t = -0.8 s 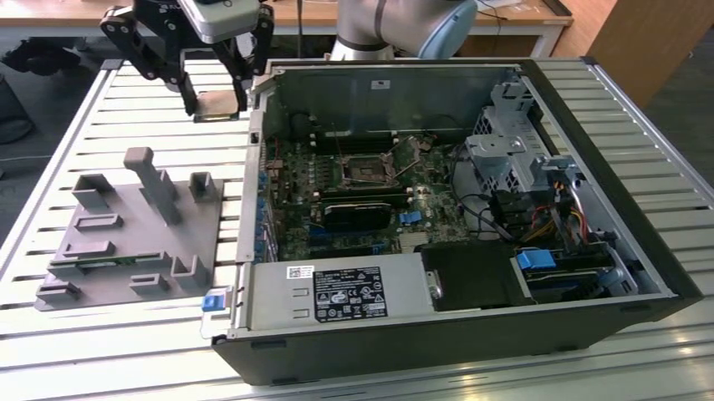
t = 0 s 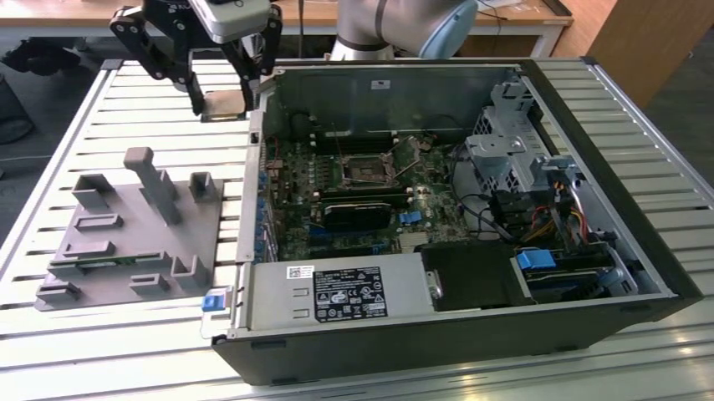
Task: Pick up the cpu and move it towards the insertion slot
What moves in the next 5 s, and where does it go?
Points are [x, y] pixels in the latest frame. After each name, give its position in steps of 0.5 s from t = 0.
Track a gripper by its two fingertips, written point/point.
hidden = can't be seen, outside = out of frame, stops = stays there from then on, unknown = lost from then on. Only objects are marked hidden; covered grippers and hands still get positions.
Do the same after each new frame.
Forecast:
square silver CPU: [223, 105] [226, 105] [229, 105] [232, 105] [235, 105] [239, 105] [243, 105] [249, 104] [255, 103] [263, 102] [270, 99]
gripper: [247, 104]/[203, 106] [249, 104]/[206, 106] [253, 104]/[209, 106] [256, 104]/[212, 106] [259, 104]/[215, 105] [262, 103]/[218, 105] [265, 103]/[222, 105] [271, 103]/[228, 105] [279, 103]/[236, 104] [285, 101]/[243, 103] [291, 98]/[249, 100]

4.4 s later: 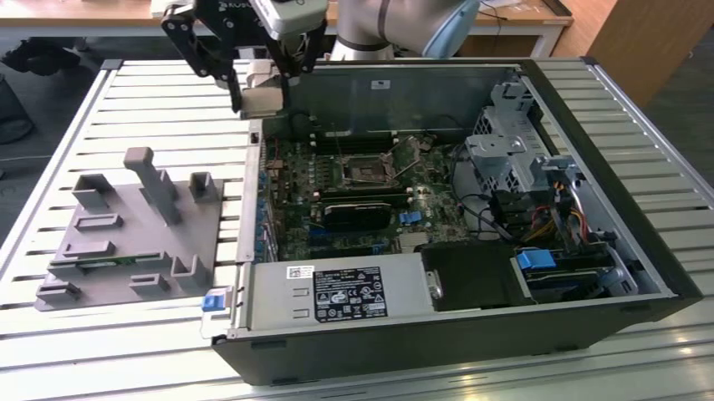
square silver CPU: [261, 102] [268, 99] [276, 96] [283, 93] [292, 90] [305, 86] [320, 84] [330, 81] [339, 78] [350, 77] [359, 76]
gripper: [284, 101]/[242, 103] [290, 98]/[248, 100] [295, 96]/[254, 97] [302, 93]/[261, 94] [312, 89]/[272, 91] [325, 86]/[286, 87] [339, 84]/[300, 85] [349, 81]/[312, 83] [357, 78]/[321, 80] [367, 77]/[331, 78] [377, 76]/[342, 77]

